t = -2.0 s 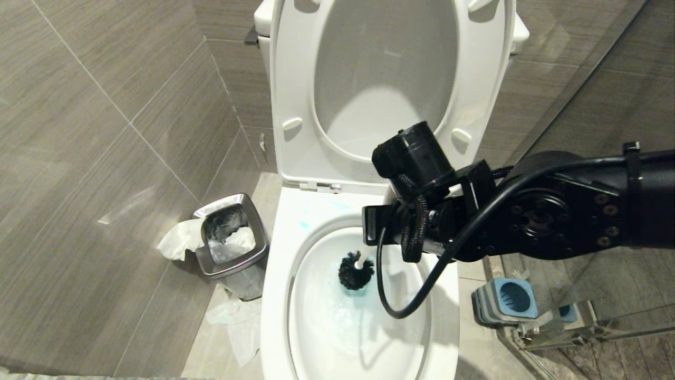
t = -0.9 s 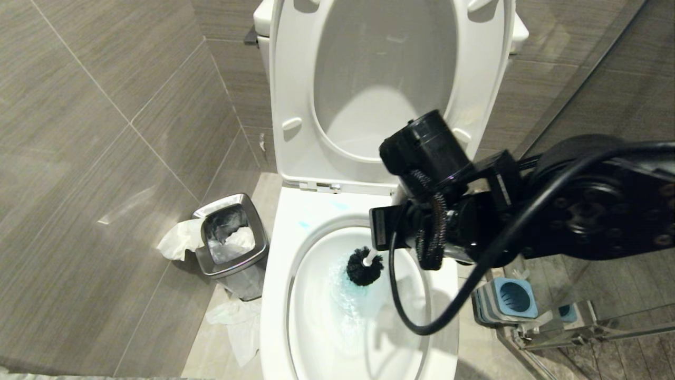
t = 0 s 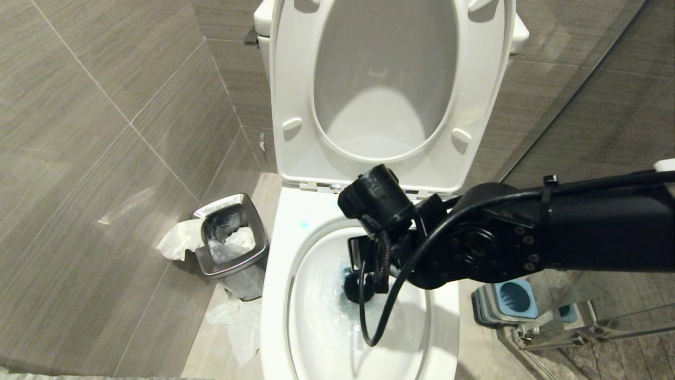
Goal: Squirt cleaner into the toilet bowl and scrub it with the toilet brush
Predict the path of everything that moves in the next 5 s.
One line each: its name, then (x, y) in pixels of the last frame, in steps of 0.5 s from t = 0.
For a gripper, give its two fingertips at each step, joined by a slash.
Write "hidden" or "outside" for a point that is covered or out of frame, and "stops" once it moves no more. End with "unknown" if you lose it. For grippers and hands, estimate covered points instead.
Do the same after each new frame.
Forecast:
white toilet brush with black bristles: (368, 251) (372, 251) (396, 219) (374, 209) (350, 218) (387, 241) (424, 264) (431, 257) (393, 229) (345, 250) (350, 286)
robot's right gripper: (371, 247)/(379, 245) (372, 247)/(380, 245) (398, 217)/(407, 216) (377, 199)/(386, 198) (342, 214)/(351, 212) (347, 269)/(357, 266) (417, 300)/(427, 296) (447, 260)/(457, 258) (393, 225)/(401, 224) (337, 229)/(345, 227) (337, 283)/(346, 278)

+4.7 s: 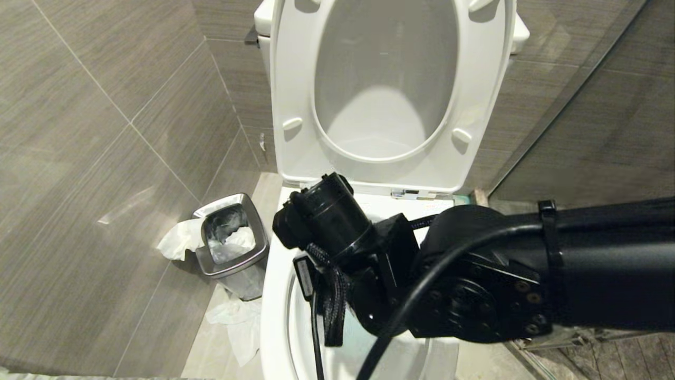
white toilet brush with black bristles: (325, 274) (372, 295) (421, 264) (390, 245) (370, 259) (376, 257) (396, 245) (377, 259) (349, 248) (371, 217) (394, 235)
robot's right gripper: (324, 253)/(333, 250) (371, 302)/(380, 297) (424, 279)/(433, 276) (388, 246)/(397, 244) (366, 262)/(373, 260) (370, 248)/(378, 246) (398, 251)/(406, 248) (380, 270)/(388, 267) (345, 241)/(353, 239) (365, 205)/(372, 203) (392, 236)/(400, 232)

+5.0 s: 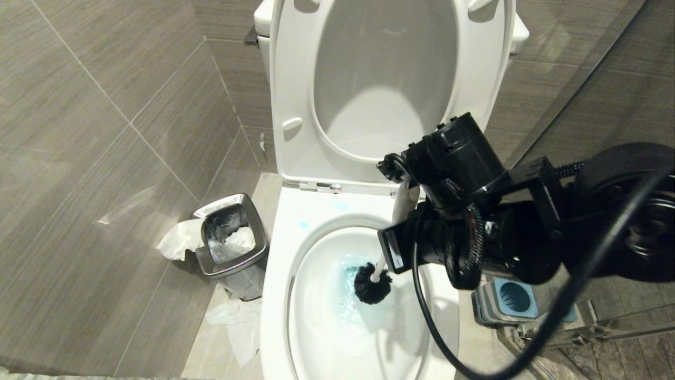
white toilet brush with black bristles: (394, 235) (373, 268) (357, 230) (372, 226) (386, 236) (379, 237) (375, 238) (389, 231) (422, 199) (435, 177) (435, 194)
robot's right gripper: (392, 236)/(400, 232) (375, 276)/(385, 272) (336, 223)/(344, 220) (369, 212)/(377, 210) (395, 246)/(403, 243) (379, 237)/(387, 235) (370, 251)/(376, 249) (385, 228)/(393, 226) (431, 205)/(441, 203) (438, 165)/(449, 166) (439, 170)/(450, 170)

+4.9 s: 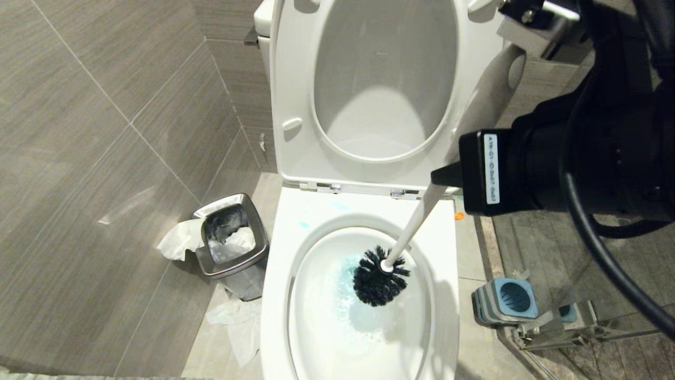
white toilet brush with black bristles: (436, 190) (430, 220) (430, 229) (481, 199) (561, 176) (604, 180) (602, 204) (588, 233) (591, 243) (592, 259) (592, 271)
robot's right gripper: (439, 177)/(451, 176) (429, 223)/(439, 221) (431, 227)/(441, 224) (476, 206)/(487, 203) (574, 155)/(586, 153) (642, 156)/(655, 154) (600, 200)/(611, 201) (603, 224)/(613, 226) (605, 235)/(613, 238) (618, 251)/(627, 255) (615, 263)/(624, 266)

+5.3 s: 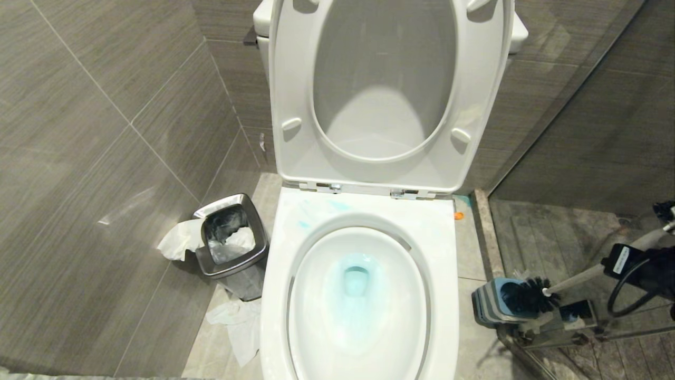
white toilet brush with black bristles: (591, 272) (577, 269) (567, 271) (562, 272) (558, 278) (553, 282) stops
robot's right gripper: (609, 264)/(617, 268) (594, 263)/(602, 266) (586, 266)/(594, 269) (582, 270)/(589, 273) (576, 280)/(579, 281) (566, 283)/(567, 284) (571, 292)/(572, 292) (589, 305)/(590, 305) (629, 281)/(631, 281) outside outside

